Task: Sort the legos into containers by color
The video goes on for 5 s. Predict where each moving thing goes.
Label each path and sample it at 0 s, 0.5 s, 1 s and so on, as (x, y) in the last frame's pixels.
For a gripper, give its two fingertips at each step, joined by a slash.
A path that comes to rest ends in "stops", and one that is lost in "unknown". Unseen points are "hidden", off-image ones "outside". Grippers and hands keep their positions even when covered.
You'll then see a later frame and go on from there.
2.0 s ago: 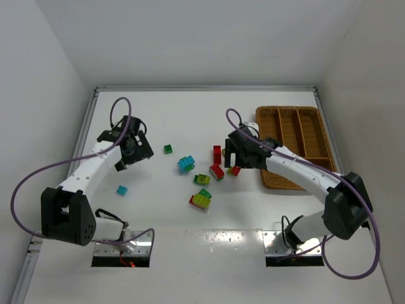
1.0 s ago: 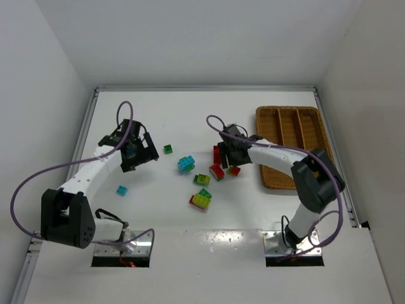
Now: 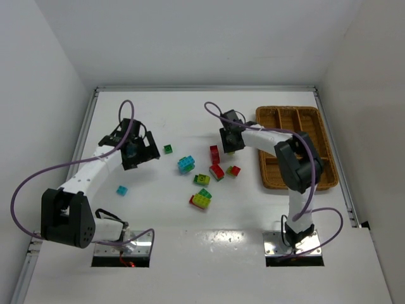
small lime brick: (230, 151) hidden (266, 136) (266, 136) hidden hidden hidden hidden hidden hidden hidden
red rounded brick: (215, 153) (215, 153) (215, 153) (215, 153) (215, 149) (216, 143) (207, 157) (205, 160) (204, 158) (206, 155) (215, 149)
red curved brick: (215, 156) (215, 156) (215, 156) (215, 156) (214, 150) (212, 142) (202, 153) (199, 156) (199, 153) (200, 150) (197, 145)
robot's left gripper: (137, 166)/(157, 157) (142, 164)/(162, 157) (140, 163)/(161, 157) (132, 164)/(153, 155) (132, 164)/(153, 155) (157, 149)/(173, 144) (187, 149)/(192, 151) (198, 154)/(198, 157) (199, 155)/(199, 156) (200, 152)/(200, 153) (199, 150)/(200, 151)
robot's right gripper: (228, 150)/(234, 148) (272, 125)/(278, 127) (262, 123)/(278, 129) (207, 155)/(225, 153) (212, 158)/(219, 157) (215, 149)/(219, 149) (209, 160)/(211, 159) (207, 161)/(208, 161) (206, 159)/(207, 159) (204, 159)/(206, 158) (206, 156)/(207, 156)

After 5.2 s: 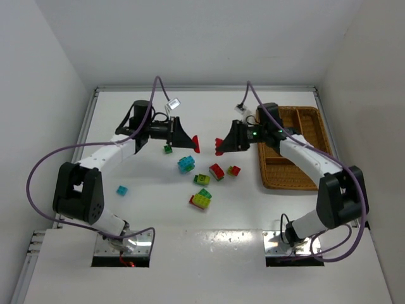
red rounded brick: (219, 147) (279, 135) (292, 129) (291, 134) (291, 134) (291, 134) (291, 134) hidden (291, 134) stops
red curved brick: (196, 144) (199, 138) (218, 143) (251, 146) (279, 154) (288, 141) (291, 136) (294, 145) (293, 144) (293, 144) hidden
robot's left gripper: (196, 146)/(197, 146) (198, 139)/(202, 139) (210, 149)/(215, 149) (249, 148)/(255, 149) (275, 164)/(281, 166) (286, 138)/(292, 137) (289, 137)/(294, 135) (286, 139)/(301, 137) (202, 132)/(223, 130) (116, 180)/(132, 164) (117, 195)/(130, 180)
robot's right gripper: (217, 150)/(220, 150) (280, 133)/(286, 137) (293, 124)/(299, 128) (294, 129)/(307, 138) (309, 129)/(322, 146) (309, 112)/(321, 130) (311, 107)/(323, 124) (309, 106)/(321, 124) (292, 95)/(306, 110) (236, 130)/(254, 136) (237, 155)/(255, 159)

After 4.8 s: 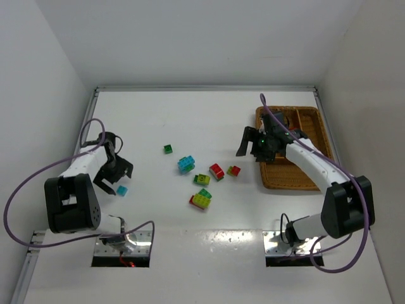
small blue brick: (121, 190) (123, 189) (125, 186) hidden (270, 160) (283, 172) (290, 177) (290, 177) (290, 177) hidden (290, 177)
red flower-print brick: (216, 171) (216, 171) (216, 171) (216, 171) (216, 171) (216, 171) (216, 171) (216, 171) (217, 171) (218, 170) (217, 143)
flat green plate: (216, 174) (216, 174) (216, 174) (216, 174) (216, 174) (216, 174) (216, 174) (216, 174) (217, 173) (217, 173) (210, 145)
robot's left gripper: (114, 194)/(129, 178) (122, 196)/(131, 183) (124, 190)/(129, 184) (198, 136)/(206, 135) (266, 163)/(272, 164) (278, 166)/(291, 167) (227, 163)/(243, 168) (153, 150)/(174, 150) (139, 146)/(160, 141) (138, 145)/(158, 140) (178, 148)/(188, 147)
robot's right gripper: (238, 154)/(256, 159) (237, 155)/(255, 159) (241, 154)/(259, 157) (267, 141)/(286, 151) (294, 127)/(309, 144) (298, 124)/(313, 142) (288, 121)/(304, 137) (220, 162)/(238, 161) (214, 171)/(227, 167) (217, 172)/(220, 170) (218, 145)/(222, 145)

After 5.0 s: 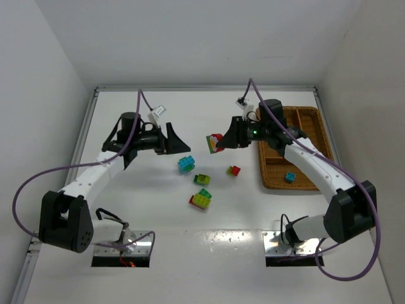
red flower-print brick: (217, 143) (211, 151) (210, 151) (210, 152) (228, 136) (279, 134) (289, 122) hidden (288, 118) stops
flat green plate: (210, 144) (204, 154) (204, 155) (203, 155) (202, 151) (202, 137) (201, 141) (204, 138) stops
robot's left gripper: (181, 149)/(190, 149) (201, 149)/(203, 155) (205, 154)/(204, 158) (205, 155)/(205, 157) (202, 151)/(204, 152) (199, 137)/(204, 137) (198, 141)/(203, 141) (202, 137)/(205, 138) (206, 139)/(207, 141) (205, 138)/(206, 139) (205, 135)/(206, 137)
robot's right gripper: (217, 145)/(221, 145) (213, 152)/(214, 152) (212, 153)/(213, 153) (211, 154)/(212, 153) (229, 139)/(232, 138) (279, 132)/(284, 135) (288, 119)/(296, 125) (269, 117)/(281, 124) (209, 146)/(216, 143) (206, 147)/(211, 145) (200, 148)/(202, 145)

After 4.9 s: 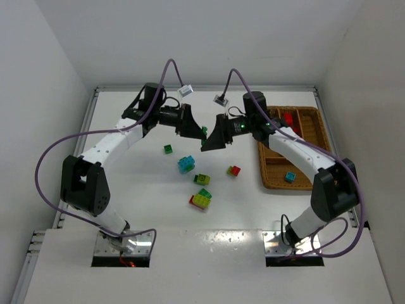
flat green plate: (204, 136) (203, 136) (216, 134) (277, 131) hidden hidden (309, 141) hidden (309, 141) stops
robot's left gripper: (205, 135)/(206, 137) (204, 135)/(205, 136) (199, 131)/(203, 133) (185, 128)/(197, 127) (157, 137)/(176, 134) (152, 140)/(172, 136) (148, 147)/(168, 143) (149, 148)/(168, 142) (110, 155)/(123, 139) (109, 163)/(122, 147) (109, 161)/(123, 146)
robot's right gripper: (201, 149)/(203, 145) (197, 146)/(198, 145) (209, 147)/(211, 146) (268, 133)/(274, 136) (314, 126)/(319, 131) (311, 126)/(322, 136) (302, 118)/(315, 128) (245, 122)/(261, 126) (166, 141)/(182, 136) (160, 153)/(173, 148) (174, 145)/(179, 144)

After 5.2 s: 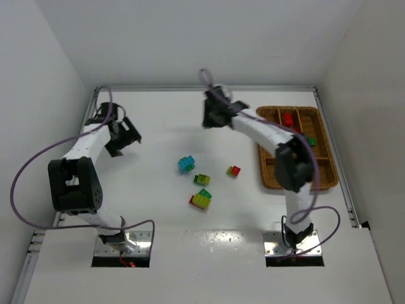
small red brick: (235, 170) (235, 170) (235, 170) (235, 170) (235, 170) (236, 170) (234, 164) (227, 147) (218, 151) stops
small lime brick: (231, 171) (231, 171) (231, 171) (231, 171) (231, 171) (231, 171) (230, 165) (221, 148) (213, 154) hidden hidden
robot's left gripper: (122, 154)/(139, 142) (160, 140)/(180, 139) (165, 143)/(185, 144) (159, 147)/(180, 148) (151, 147)/(171, 145) (150, 149)/(171, 147) (151, 150)/(171, 149) (181, 141)/(199, 148) (199, 148)/(214, 162) (206, 145)/(218, 158) (208, 149)/(217, 160)
robot's right gripper: (206, 123)/(211, 124) (307, 133)/(311, 137) (307, 125)/(319, 137) (267, 115)/(281, 122) (228, 169)/(245, 172) (231, 171)/(242, 174) (235, 169)/(241, 170) (225, 148)/(230, 149) (218, 153)/(221, 154) stops

